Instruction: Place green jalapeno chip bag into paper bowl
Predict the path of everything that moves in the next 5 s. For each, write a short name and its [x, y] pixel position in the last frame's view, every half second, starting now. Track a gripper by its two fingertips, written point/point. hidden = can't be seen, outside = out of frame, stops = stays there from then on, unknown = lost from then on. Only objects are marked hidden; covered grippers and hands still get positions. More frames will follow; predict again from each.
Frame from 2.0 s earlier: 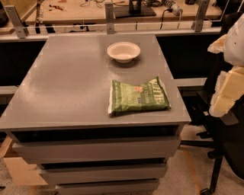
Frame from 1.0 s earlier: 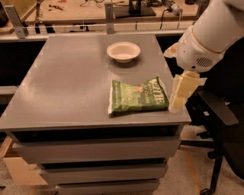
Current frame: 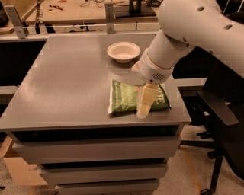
green jalapeno chip bag: [140, 97] [143, 94] [147, 92] [157, 87] [179, 77] [193, 64] [189, 60] [178, 51] [167, 43] [156, 41] [146, 39]
robot gripper: [141, 115]/[133, 69] [143, 107]/[137, 74] [144, 99]/[141, 80] [152, 89]/[151, 79] [173, 75]/[172, 67] [186, 63]/[185, 56] [182, 60]/[181, 52] [172, 51]/[171, 44] [162, 43]/[161, 37] [151, 42]/[150, 35] [141, 40]/[140, 34]

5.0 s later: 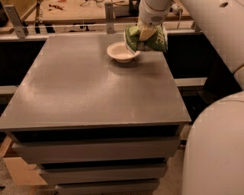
green jalapeno chip bag: [146, 39] [138, 38] [132, 37] [128, 38] [125, 40] [124, 40] [125, 40] [126, 40] [126, 40] [126, 42] [125, 45]
robot gripper: [141, 40]/[140, 34] [134, 39]/[133, 33] [129, 39]/[128, 33] [124, 40]/[123, 34] [122, 42]/[121, 35] [121, 42]/[120, 35] [121, 43]/[120, 36] [122, 42]/[122, 36] [123, 42]/[122, 35] [125, 45]/[123, 34] [129, 53]/[124, 30]

